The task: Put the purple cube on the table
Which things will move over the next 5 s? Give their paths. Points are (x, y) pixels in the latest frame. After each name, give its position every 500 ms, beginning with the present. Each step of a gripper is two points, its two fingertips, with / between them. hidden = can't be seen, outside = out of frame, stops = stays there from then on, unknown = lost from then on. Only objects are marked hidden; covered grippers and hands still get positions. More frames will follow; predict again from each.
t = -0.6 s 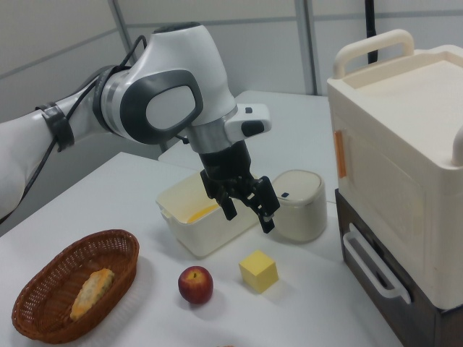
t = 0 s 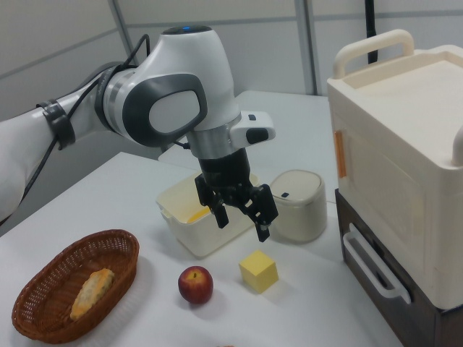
gripper: (264, 238)/(227, 226) (263, 241)/(226, 229) (268, 256)/(230, 240) (269, 316)/(230, 293) outside outside outside outside outside outside/(275, 345) (280, 288)/(244, 275)

